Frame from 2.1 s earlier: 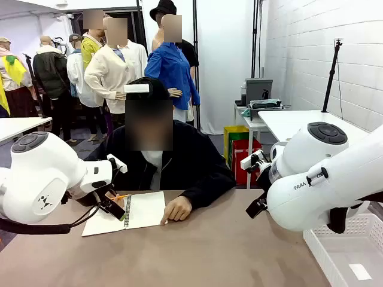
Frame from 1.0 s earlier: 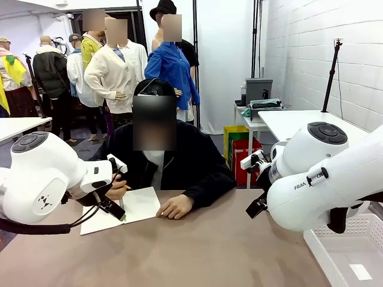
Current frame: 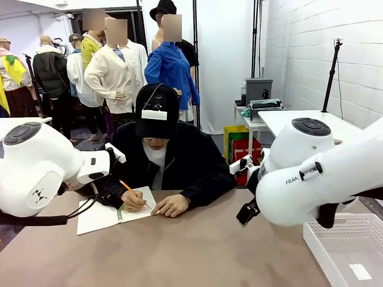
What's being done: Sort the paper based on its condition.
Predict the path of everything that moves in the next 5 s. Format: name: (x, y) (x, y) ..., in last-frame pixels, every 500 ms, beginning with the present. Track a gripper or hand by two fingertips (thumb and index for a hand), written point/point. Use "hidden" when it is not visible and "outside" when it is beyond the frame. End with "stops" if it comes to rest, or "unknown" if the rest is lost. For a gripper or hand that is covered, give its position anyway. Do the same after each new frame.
robot's left gripper: (124, 208)/(107, 194) (128, 188)/(110, 169) (133, 190)/(113, 170) (132, 189)/(112, 170) (132, 189)/(113, 171) (114, 183)/(98, 167) (73, 161)/(54, 147) (55, 138)/(34, 127) (61, 126)/(39, 116) stops
robot's right gripper: (262, 211)/(241, 225) (249, 190)/(227, 203) (252, 167)/(229, 180) (252, 168)/(229, 181) (250, 168)/(226, 180) (245, 155)/(222, 168) (256, 132)/(232, 143) (268, 111)/(243, 118) (262, 111)/(238, 119) (265, 108)/(240, 116) (264, 108)/(240, 117)

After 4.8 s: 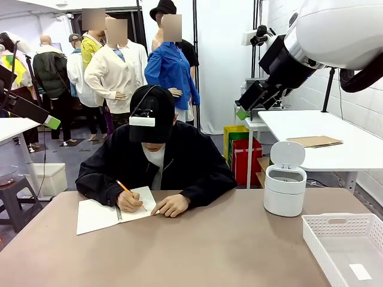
white spiral notebook: (117, 210) (117, 210) (117, 210) (117, 210) (117, 210) (116, 210) (119, 211) (124, 213) stops
orange pencil: (132, 196) (131, 196) (130, 196) (130, 196) (126, 197) (114, 201) (110, 208) (114, 216) stops
white sheet of notebook paper: (135, 204) (135, 204) (135, 204) (135, 204) (135, 204) (135, 204) (139, 207) (144, 212) (144, 212) (144, 211) (144, 206)
hand on the left: (138, 196)/(142, 204) (137, 196)/(142, 204) (136, 197)/(141, 204) (136, 197)/(140, 204) (132, 198)/(135, 206) (119, 207)/(116, 216) (115, 214)/(107, 225) (119, 221)/(110, 229) (117, 226)/(108, 233) stops
hand on the right: (158, 207)/(151, 215) (158, 207)/(151, 215) (158, 207)/(151, 215) (158, 207)/(151, 215) (158, 207)/(151, 215) (157, 207)/(151, 215) (156, 209)/(150, 220) (146, 212)/(146, 228) (127, 218)/(128, 232) (137, 214)/(134, 224) (139, 204)/(141, 212)
robot's right gripper: (264, 108)/(240, 117) (264, 108)/(240, 117) (258, 109)/(233, 115) (253, 108)/(227, 115) (259, 108)/(232, 116) (261, 104)/(232, 111) stops

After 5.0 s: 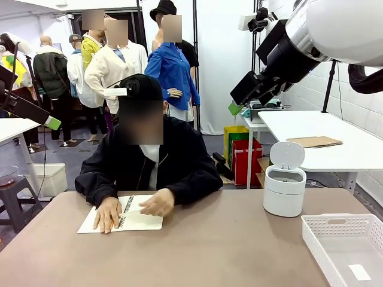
white sheet of notebook paper: (144, 206) (141, 196) (140, 194) (145, 191) (148, 193) (156, 192) (157, 192) (157, 193) (146, 186) (133, 184) (121, 185)
hand on the left: (117, 227)/(108, 233) (117, 227)/(108, 233) (117, 227)/(108, 233) (116, 227)/(106, 233) (117, 227)/(107, 233) (117, 227)/(107, 233) (119, 212)/(111, 229) (121, 207)/(113, 226) (120, 187)/(124, 201) (118, 178)/(127, 188) (115, 180)/(122, 187)
hand on the right: (139, 204)/(141, 212) (150, 194)/(145, 203) (156, 191)/(148, 200) (160, 190)/(151, 199) (161, 189)/(151, 199) (167, 189)/(156, 199) (168, 189)/(156, 199) (168, 189)/(156, 199) (162, 185)/(148, 193) (148, 182)/(135, 183) (130, 179)/(120, 171)

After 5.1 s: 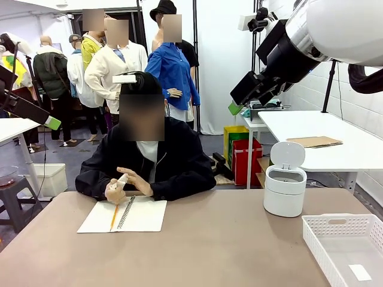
orange pencil: (114, 218) (114, 218) (114, 218) (114, 218) (114, 218) (114, 218) (114, 218) (114, 217) (113, 217) (112, 212) (111, 190)
white sheet of notebook paper: (119, 185) (151, 191) (184, 197) (206, 203) (211, 210) (216, 217) (218, 219) stops
hand on the left: (114, 180)/(121, 187) (114, 179)/(126, 186) (113, 179)/(131, 184) (112, 180)/(132, 184) (111, 183)/(128, 187) (110, 187)/(124, 189) (116, 201)/(117, 205) (119, 211)/(112, 216) (117, 214)/(111, 218) (115, 211)/(111, 216) (109, 186)/(113, 194)
hand on the right: (126, 179)/(117, 169) (152, 187)/(149, 184) (177, 195)/(180, 199) (189, 201)/(194, 209) (179, 202)/(180, 210) (170, 204)/(167, 211) (166, 205)/(162, 212) (166, 206)/(162, 213) (167, 207)/(163, 213) (166, 207)/(163, 214) (162, 203)/(159, 215)
robot's right gripper: (260, 103)/(232, 110) (260, 103)/(232, 110) (260, 103)/(232, 110) (260, 103)/(232, 110) (260, 103)/(232, 110) (260, 103)/(232, 110) (259, 106)/(231, 113) (253, 132)/(229, 139) (247, 161)/(228, 168) (245, 174)/(226, 183) (244, 174)/(226, 183)

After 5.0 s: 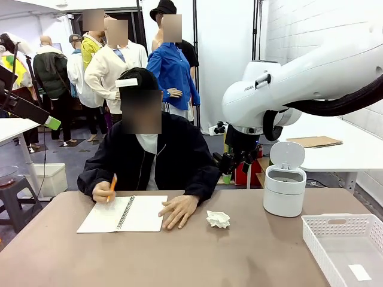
white spiral notebook: (124, 214) (112, 212) stops
orange pencil: (111, 190) (115, 189) (124, 195) (128, 198) (128, 199) (129, 200) (128, 199) (127, 199) (126, 199) (126, 199) (118, 199)
white sheet of notebook paper: (218, 219) (218, 219) (218, 219) (218, 219) (219, 219) (219, 219) (221, 214) (224, 209) (237, 178) (262, 165) (282, 162)
white sheet of notebook paper: (144, 213) (133, 208) stops
hand on the left: (109, 186)/(113, 194) (119, 188)/(127, 198) (128, 195)/(135, 204) (132, 198)/(138, 207) (133, 199)/(137, 208) (134, 200)/(137, 208) (133, 200)/(136, 208) (133, 200)/(135, 208) (132, 200)/(133, 208) (131, 200)/(133, 208) (124, 200)/(126, 209)
hand on the right: (162, 203)/(159, 215) (150, 200)/(145, 214) stops
robot's right gripper: (244, 174)/(226, 183) (238, 185)/(222, 194) (232, 198)/(218, 207) (225, 210)/(211, 220) (227, 216)/(214, 228) (226, 216)/(214, 228) (223, 219)/(216, 226) (222, 215)/(218, 218) (234, 186)/(230, 189) (257, 170)/(253, 172) (282, 165)/(278, 168)

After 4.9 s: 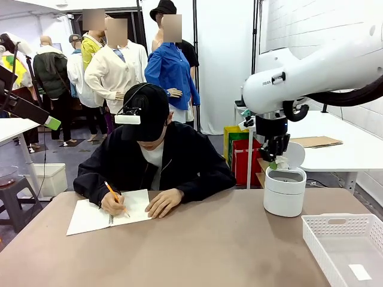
white spiral notebook: (110, 212) (110, 212) (110, 212) (110, 212) (111, 211) (121, 211) stops
orange pencil: (117, 199) (121, 200) (120, 199) (113, 201) (98, 214) (110, 214) stops
white sheet of notebook paper: (279, 162) (292, 160) (294, 158) (294, 157) (288, 160) (284, 164) (290, 148) (292, 147) (277, 148) (286, 149) (286, 155)
white sheet of notebook paper: (130, 207) (130, 207) (130, 207) (131, 207) (131, 207) (141, 209) (143, 209) (144, 206) (141, 201) (139, 193) (141, 197)
hand on the left: (123, 200)/(124, 209) (127, 201)/(130, 209) (125, 200)/(127, 208) (119, 201)/(119, 210) (109, 208)/(101, 222) (114, 217)/(104, 225) (120, 212)/(115, 223) stops
hand on the right: (150, 202)/(145, 211) (150, 202)/(145, 211) (150, 202)/(145, 211) (149, 201)/(145, 211) (145, 198)/(145, 212) (130, 209)/(133, 225) (135, 207)/(134, 220) (139, 201)/(135, 207) (147, 198)/(147, 209) (152, 191)/(146, 197) (150, 195)/(147, 199)
robot's right gripper: (278, 166)/(274, 169) (292, 164)/(287, 168) (296, 161)/(283, 170) (298, 159)/(281, 171) (291, 162)/(275, 175) (288, 169)/(273, 182) (290, 144)/(273, 162) (297, 148)/(279, 166) (276, 149)/(257, 163) (288, 155)/(267, 168) (290, 158)/(267, 170)

